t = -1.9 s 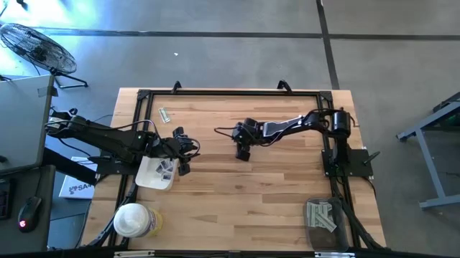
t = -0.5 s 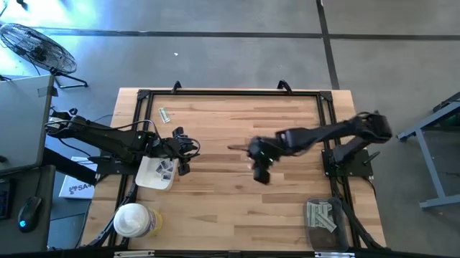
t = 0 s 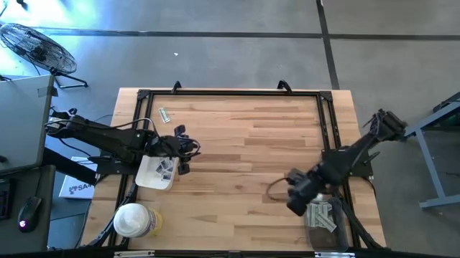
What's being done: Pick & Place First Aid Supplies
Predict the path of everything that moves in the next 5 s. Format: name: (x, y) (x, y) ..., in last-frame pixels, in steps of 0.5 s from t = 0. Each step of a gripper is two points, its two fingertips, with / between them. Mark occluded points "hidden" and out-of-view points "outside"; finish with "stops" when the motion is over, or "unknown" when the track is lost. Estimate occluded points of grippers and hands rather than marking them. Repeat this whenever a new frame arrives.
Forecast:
small bandage packet: (318, 197) hidden hidden hidden hidden (320, 209) stops
robot's left gripper: (200, 147)/(201, 152) (203, 145)/(203, 150) (203, 145)/(203, 150) (203, 145)/(203, 150) (201, 145)/(202, 150) (193, 136)/(196, 143) (175, 131)/(181, 137) (168, 125)/(176, 129) (165, 125)/(173, 128) (165, 123)/(173, 125) (164, 116)/(172, 117)
robot's right gripper: (299, 199)/(299, 199) (315, 212)/(315, 212) (318, 215)/(319, 214) (318, 218)/(323, 214) (303, 203)/(307, 200) (282, 189)/(285, 184) (276, 180)/(278, 175) (268, 178)/(270, 173) stops

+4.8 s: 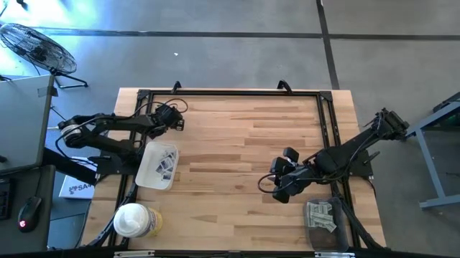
robot's left gripper: (164, 118)/(172, 119) (165, 117)/(171, 118) (164, 118)/(170, 119) (165, 120)/(167, 120) (165, 120)/(165, 120) (175, 122)/(175, 122) (173, 121)/(175, 122) (167, 124)/(171, 124) (169, 123)/(169, 123) (178, 121)/(178, 121) (193, 129)/(193, 130)
robot's right gripper: (268, 178)/(270, 173) (268, 178)/(270, 172) (268, 178)/(270, 172) (268, 178)/(270, 172) (268, 178)/(270, 172) (268, 177)/(270, 171) (268, 177)/(270, 171) (268, 176)/(269, 170) (268, 176)/(269, 170) (268, 176)/(269, 170) (257, 176)/(258, 170)

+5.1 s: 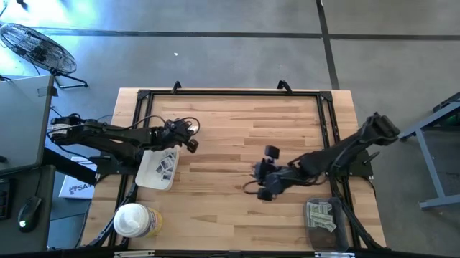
small bandage packet: (192, 128) (193, 133) (194, 134) hidden hidden hidden hidden (213, 152) (221, 165) (223, 167) (224, 170)
robot's left gripper: (193, 131)/(193, 131) (197, 137)/(197, 137) (195, 140)/(198, 143) (195, 139)/(199, 142) (192, 140)/(196, 143) (193, 140)/(195, 142) (200, 140)/(200, 140) (215, 162)/(215, 162) (218, 173)/(218, 173) (220, 175)/(220, 175) (221, 171)/(221, 173)
robot's right gripper: (252, 175)/(253, 168) (234, 167)/(236, 160) (232, 170)/(233, 162) (231, 170)/(233, 163) (231, 170)/(233, 163) (231, 170)/(233, 163) (231, 170)/(233, 162) (226, 178)/(225, 169) (222, 175)/(221, 168) (221, 171)/(221, 168) (221, 171)/(221, 170)

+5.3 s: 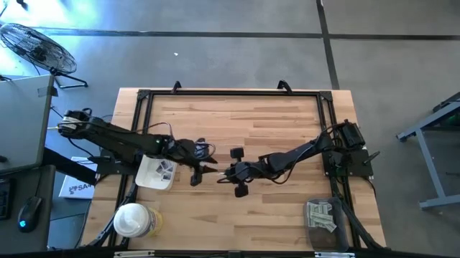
small bandage packet: (226, 172) hidden hidden hidden hidden hidden (321, 215) stops
robot's left gripper: (218, 164)/(218, 170) (200, 144)/(202, 151) (200, 145)/(202, 152) (200, 145)/(201, 152) (200, 144)/(201, 152) (200, 144)/(201, 152) (201, 143)/(202, 151) (201, 145)/(202, 152) (202, 145)/(203, 152) (200, 144)/(201, 152) (198, 125)/(200, 131)
robot's right gripper: (223, 173)/(223, 172) (249, 187)/(249, 187) (312, 195)/(312, 195) (326, 213)/(326, 213) (328, 215)/(329, 215) (323, 216)/(327, 212) (298, 197)/(301, 195) (262, 185)/(263, 185) (250, 164)/(250, 164) (258, 154)/(258, 154) (276, 153)/(276, 153)

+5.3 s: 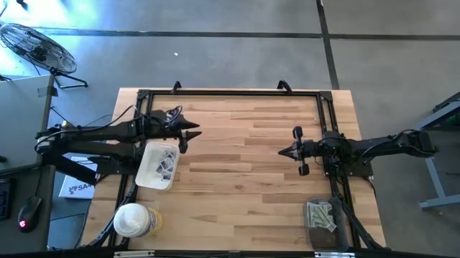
robot's left gripper: (200, 125)/(202, 131) (192, 130)/(193, 136) (180, 130)/(180, 137) (176, 129)/(176, 136) (180, 138)/(179, 145) (183, 149)/(182, 156) stops

